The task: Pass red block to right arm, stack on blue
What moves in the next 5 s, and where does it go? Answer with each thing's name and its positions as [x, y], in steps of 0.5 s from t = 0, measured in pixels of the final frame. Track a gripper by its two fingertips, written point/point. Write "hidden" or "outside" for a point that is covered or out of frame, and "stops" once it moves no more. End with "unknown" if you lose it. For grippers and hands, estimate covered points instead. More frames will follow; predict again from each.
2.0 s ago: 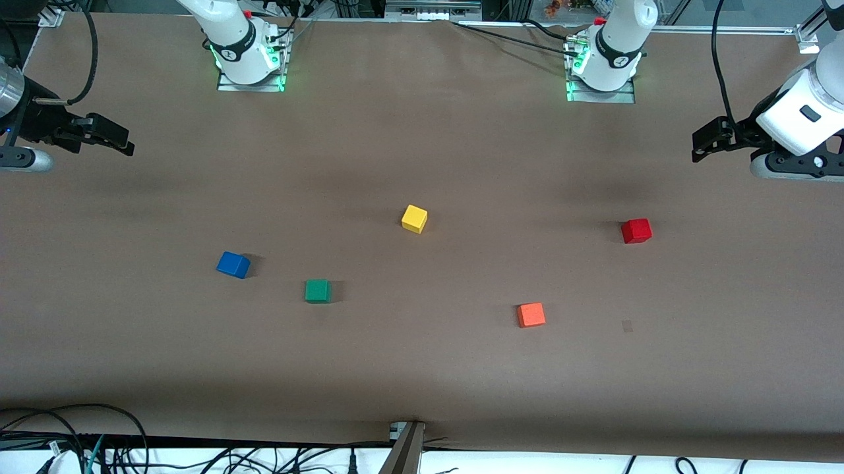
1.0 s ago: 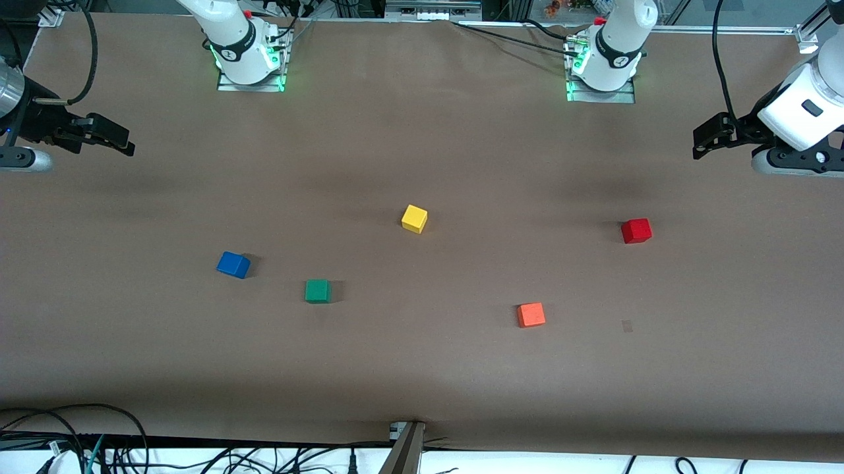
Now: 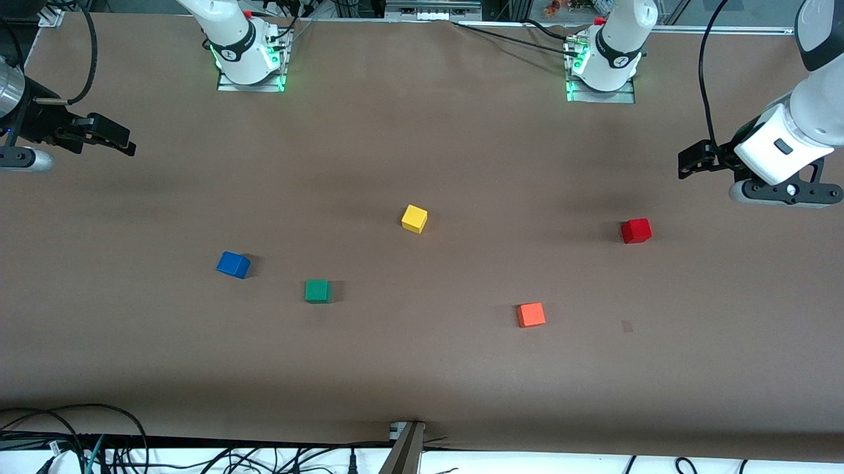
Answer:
red block: [636, 232] [636, 232] [636, 232] [636, 232] [636, 232] [636, 232] [636, 232] [642, 238] [647, 246] [622, 243] [581, 236]
robot's left gripper: [681, 173]/[733, 176] [673, 187]/[723, 191] [662, 199]/[708, 202] [643, 221]/[685, 223] [628, 235]/[664, 236] [620, 234]/[654, 234] [624, 235]/[644, 234] [630, 239]/[650, 241] [643, 247]/[664, 254] [626, 239]/[649, 251] [577, 227]/[596, 243]

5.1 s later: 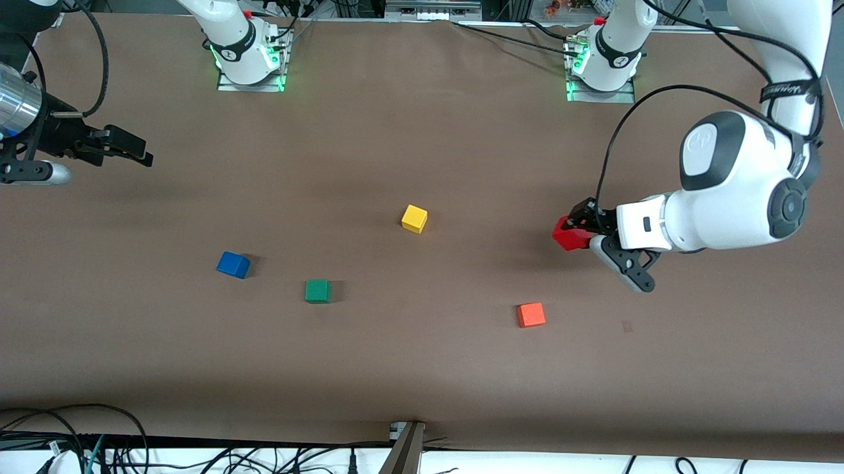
red block: [571, 234] [522, 233] [447, 227] [390, 207] [356, 189] [355, 194] [355, 195] [355, 195] [354, 195] [350, 193] [326, 198]
robot's left gripper: [564, 225]/[580, 242] [522, 226]/[531, 247] [449, 217]/[449, 244] [378, 179]/[376, 209] [357, 174]/[354, 203] [358, 180]/[355, 209] [358, 180]/[355, 209] [358, 180]/[355, 209] [359, 174]/[356, 216] [396, 197]/[393, 249] [466, 213]/[461, 264]
robot's right gripper: [103, 161]/[149, 162] [142, 147]/[180, 145] [212, 149]/[235, 142] [295, 177]/[305, 176] [321, 175]/[323, 175] [336, 188]/[326, 193] [357, 191]/[348, 197] [368, 189]/[362, 193] [368, 190]/[363, 193] [365, 189]/[362, 191] [334, 194]/[343, 192]

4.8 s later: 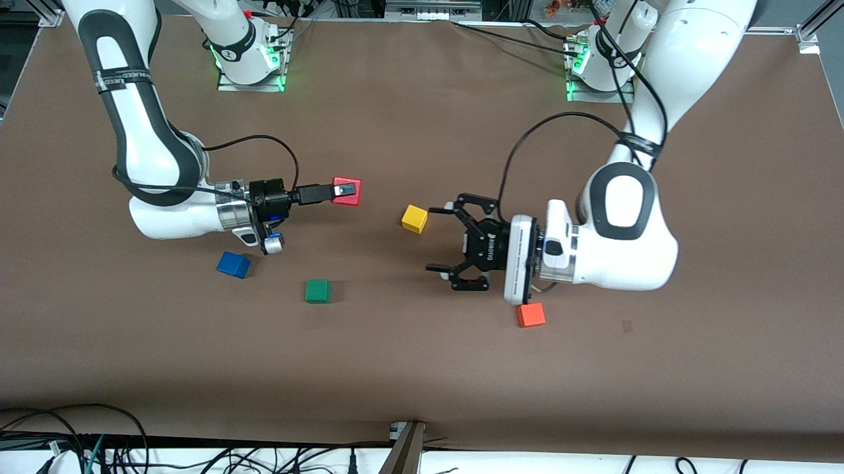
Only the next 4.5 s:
red block: [346, 191] [299, 209] [242, 241] [219, 261] stops
robot's left gripper: [430, 211]/[426, 263] [543, 229]/[538, 276] [642, 244]/[652, 291] [723, 213]/[753, 260] [758, 181]/[799, 225] [763, 151]/[812, 192] [741, 145]/[795, 178] [723, 137]/[780, 154] [722, 140]/[778, 148] [714, 145]/[769, 154]
robot's right gripper: [351, 188]/[355, 188] [293, 210]/[308, 206] [212, 241]/[233, 235] [204, 263]/[226, 258] [205, 263]/[227, 261] [214, 264]/[235, 262] [204, 267]/[239, 263] [145, 271]/[188, 270] [91, 213]/[142, 212] [40, 164]/[92, 170]

